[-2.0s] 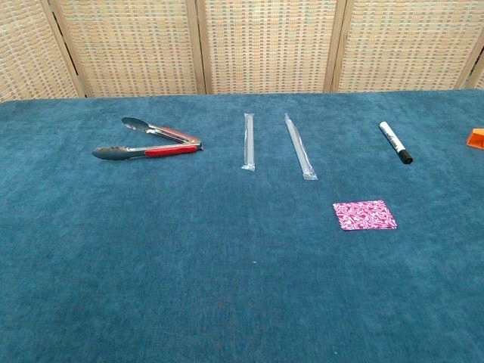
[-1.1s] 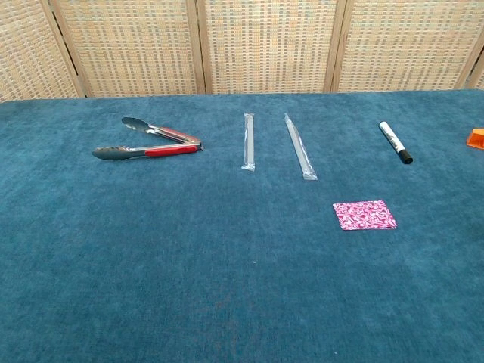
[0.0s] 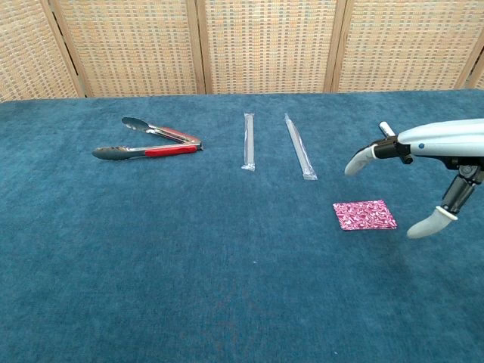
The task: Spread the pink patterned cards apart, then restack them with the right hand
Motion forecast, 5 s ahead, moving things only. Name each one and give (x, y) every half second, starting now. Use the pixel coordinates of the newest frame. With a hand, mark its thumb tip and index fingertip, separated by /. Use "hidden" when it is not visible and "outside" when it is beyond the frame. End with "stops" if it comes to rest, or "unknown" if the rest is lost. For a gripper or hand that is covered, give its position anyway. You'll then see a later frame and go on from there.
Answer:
pink patterned card: (365, 215) (365, 215) (365, 215) (371, 214) (386, 213) (400, 211) (403, 211) (409, 211) (428, 210) (432, 209) (432, 209)
pink patterned card: (365, 216) (365, 216) (365, 216) (368, 215) (375, 215) stops
five-fingered robot hand: (409, 234)/(347, 173) (417, 260)/(353, 203) (422, 266)/(359, 211) (433, 271)/(370, 217) (453, 271)/(391, 216) (479, 270)/(420, 212) (466, 258)/(402, 203) (469, 266)/(401, 213) (481, 270)/(420, 214) (481, 258)/(414, 203) (460, 265)/(390, 212)

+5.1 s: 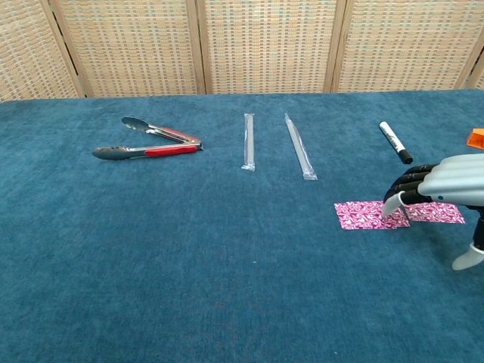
pink patterned card: (377, 214) (382, 223) (389, 240) (389, 240) (393, 251) stops
five-fingered robot hand: (455, 267)/(385, 215) (462, 282)/(388, 226) (480, 304)/(393, 242) (477, 300)/(394, 241) (482, 315)/(397, 252) (456, 280)/(389, 222) (403, 237)/(371, 202) (377, 217)/(355, 185) (382, 220)/(360, 187) (388, 228)/(367, 193) (389, 231)/(368, 196)

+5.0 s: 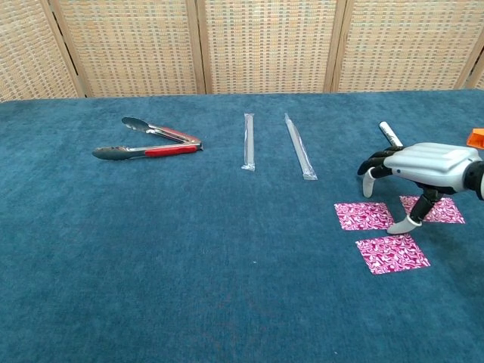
pink patterned card: (365, 216) (361, 210) (361, 210) (361, 210) (361, 210) (361, 210) (361, 210) (361, 210) (360, 208) (361, 206) (374, 197)
five-fingered robot hand: (389, 231)/(368, 196) (385, 219)/(365, 185) (381, 225)/(358, 191) (373, 223)/(354, 192) (373, 225)/(355, 194) (374, 225)/(355, 194) (375, 226)/(356, 195) (373, 226)/(356, 195) (369, 220)/(355, 194) (370, 218)/(357, 192) (383, 208)/(370, 182)

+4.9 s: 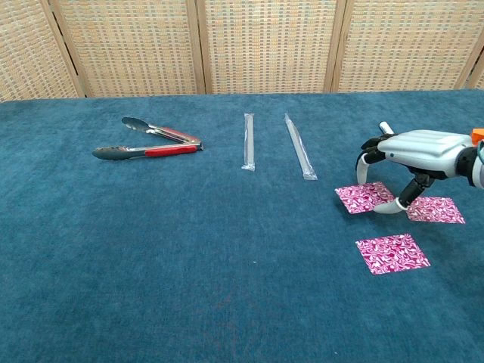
pink patterned card: (366, 197) (406, 193) (431, 198) (442, 206) (439, 210) stops
five-fingered robot hand: (375, 209)/(361, 183) (416, 205)/(403, 179) (440, 209)/(427, 183) (448, 219)/(435, 192) (445, 217)/(425, 182) (439, 243)/(412, 202) (427, 265)/(400, 221) (423, 270)/(397, 229) (420, 272)/(396, 232) stops

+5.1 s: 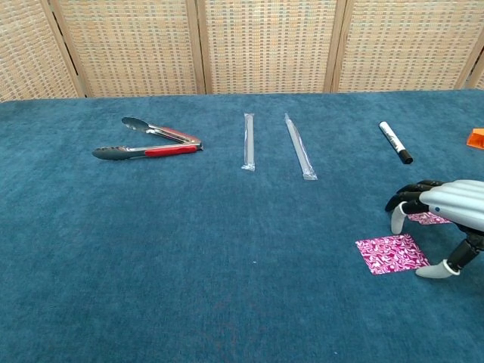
pink patterned card: (392, 254) (391, 253) (392, 254) (392, 254) (391, 253) (392, 250) (392, 225) (399, 191) (421, 193) (435, 204) (436, 210)
five-fingered robot hand: (417, 272)/(396, 233) (415, 266)/(396, 233) (419, 269)/(399, 234) (417, 270)/(398, 235) (415, 269)/(398, 235) (416, 266)/(399, 232) (417, 239)/(404, 209) (422, 202)/(416, 179) (445, 203)/(438, 182) (460, 210)/(447, 184) (467, 194)/(452, 162)

